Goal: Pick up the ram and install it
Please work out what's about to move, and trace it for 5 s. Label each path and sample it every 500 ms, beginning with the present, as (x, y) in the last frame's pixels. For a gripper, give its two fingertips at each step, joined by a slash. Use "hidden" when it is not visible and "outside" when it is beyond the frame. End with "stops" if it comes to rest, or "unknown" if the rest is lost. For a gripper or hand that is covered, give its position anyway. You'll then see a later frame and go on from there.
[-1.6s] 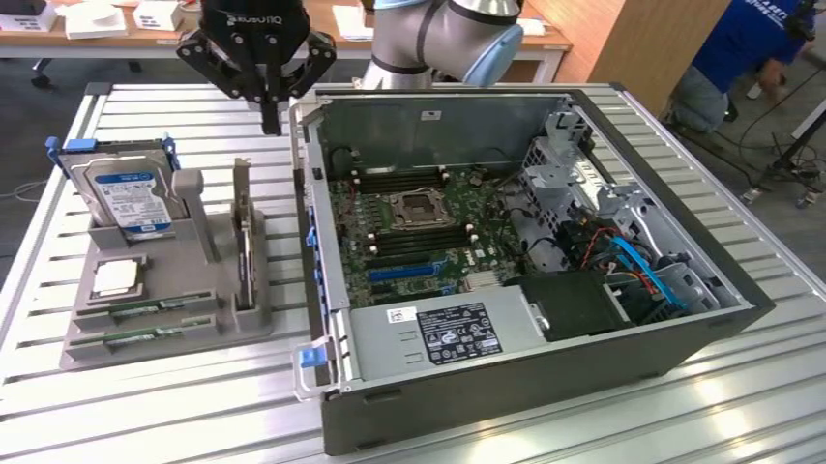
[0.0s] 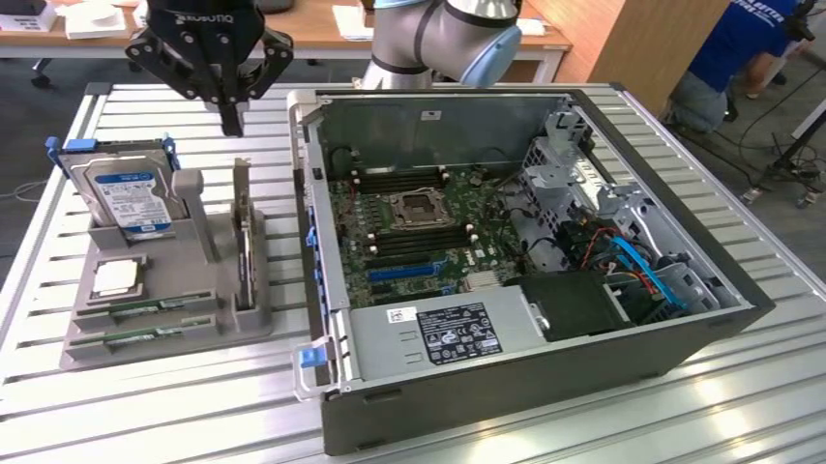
gripper: (237, 129)/(237, 129) (229, 130)/(229, 130) (220, 130)/(220, 130) (211, 130)/(211, 130) (201, 131)/(201, 131) (192, 131)/(192, 131) (183, 131)/(183, 131) (175, 132)/(175, 132) (165, 132)/(165, 132) (156, 132)/(156, 132) (147, 133)/(147, 133)

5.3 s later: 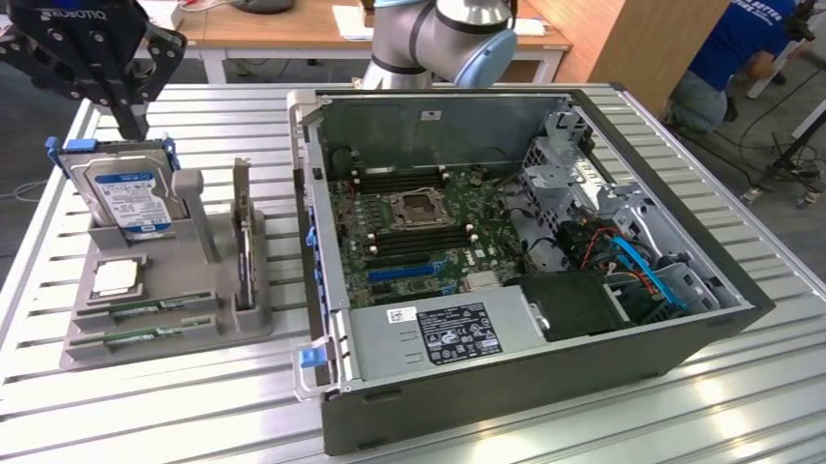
gripper: (140, 133)/(140, 133) (133, 133)/(133, 133) (131, 133)/(131, 133) (131, 133)/(131, 133) (130, 137)/(130, 137) (129, 142)/(129, 142) (127, 148)/(127, 148) stops

